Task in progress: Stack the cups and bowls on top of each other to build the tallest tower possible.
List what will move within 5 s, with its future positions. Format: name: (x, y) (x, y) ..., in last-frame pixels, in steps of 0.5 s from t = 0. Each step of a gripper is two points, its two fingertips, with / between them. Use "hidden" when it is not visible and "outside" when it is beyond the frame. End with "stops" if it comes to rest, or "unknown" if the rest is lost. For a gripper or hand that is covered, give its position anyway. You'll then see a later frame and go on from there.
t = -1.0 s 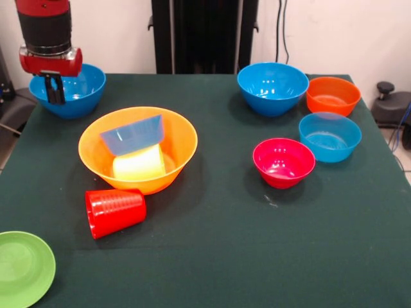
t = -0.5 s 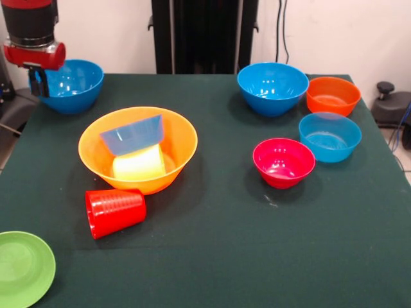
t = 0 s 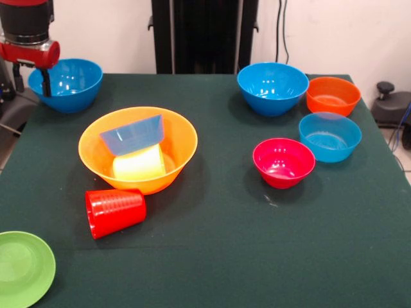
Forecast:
robot gripper: (20, 91)/(48, 96) (20, 91)/(48, 96) (19, 68)/(47, 74) (16, 54)/(44, 60) (17, 54)/(46, 59) (22, 62)/(53, 66) (36, 85)/(66, 86) (49, 103)/(78, 104) (49, 104)/(78, 105) (32, 93)/(61, 96) (6, 72)/(35, 78)

